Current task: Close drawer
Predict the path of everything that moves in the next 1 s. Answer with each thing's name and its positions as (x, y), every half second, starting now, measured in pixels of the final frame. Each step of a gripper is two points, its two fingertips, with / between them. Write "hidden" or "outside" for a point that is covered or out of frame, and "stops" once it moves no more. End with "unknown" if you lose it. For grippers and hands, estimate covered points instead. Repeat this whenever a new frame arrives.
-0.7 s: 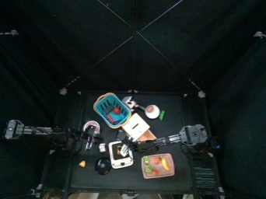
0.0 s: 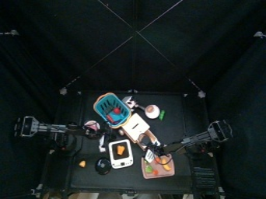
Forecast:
robot's left gripper: (118, 137)/(118, 141) (133, 126)/(134, 129) (133, 125)/(134, 128)
robot's right gripper: (141, 156)/(145, 149) (152, 151)/(153, 150) (150, 145)/(151, 144)

